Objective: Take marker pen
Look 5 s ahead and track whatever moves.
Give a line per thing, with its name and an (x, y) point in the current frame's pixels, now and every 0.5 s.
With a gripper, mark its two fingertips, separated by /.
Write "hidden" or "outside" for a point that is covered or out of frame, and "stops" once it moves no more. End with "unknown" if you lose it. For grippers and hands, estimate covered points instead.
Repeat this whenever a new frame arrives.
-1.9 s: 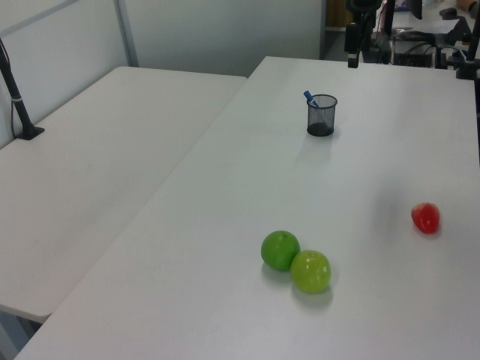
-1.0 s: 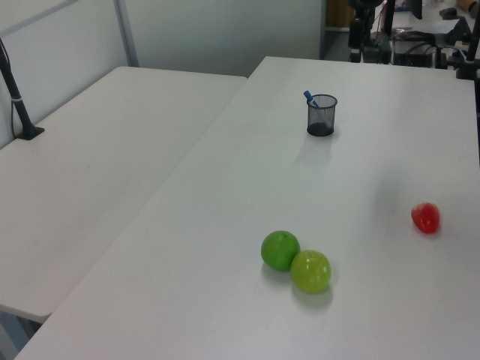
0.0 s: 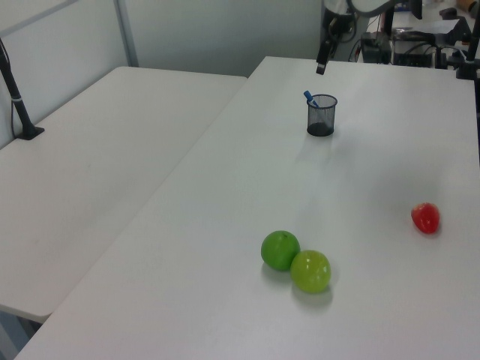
blue and white marker pen: (319, 111) (319, 111) (319, 111) (319, 111) (319, 111) (319, 108) (319, 94) (319, 72) (318, 66) (319, 88) (332, 114)
gripper: (330, 57)/(320, 72) (316, 77)/(306, 93) (312, 84)/(303, 99) (309, 91)/(305, 98) (308, 93)/(306, 96) (307, 92)/(305, 96) (308, 78)/(306, 81) (309, 43)/(307, 46) (309, 40)/(306, 42) (305, 69)/(302, 72) (314, 99)/(312, 102)

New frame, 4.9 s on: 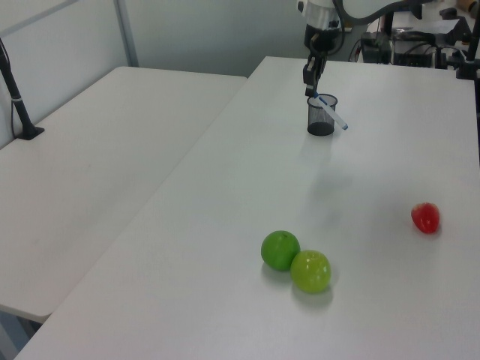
blue and white marker pen: (329, 110) (341, 127) (345, 141) (342, 154) (340, 166) (338, 174) (338, 177) (335, 186) (334, 190) stops
gripper: (311, 91)/(309, 94) (321, 113)/(320, 116) (323, 129)/(322, 132) (320, 142)/(319, 145) (318, 155)/(317, 158) (317, 162)/(315, 165) (317, 161)/(315, 166) (319, 151)/(313, 168) (319, 149)/(312, 167) (330, 111)/(322, 128) (370, 50)/(362, 65)

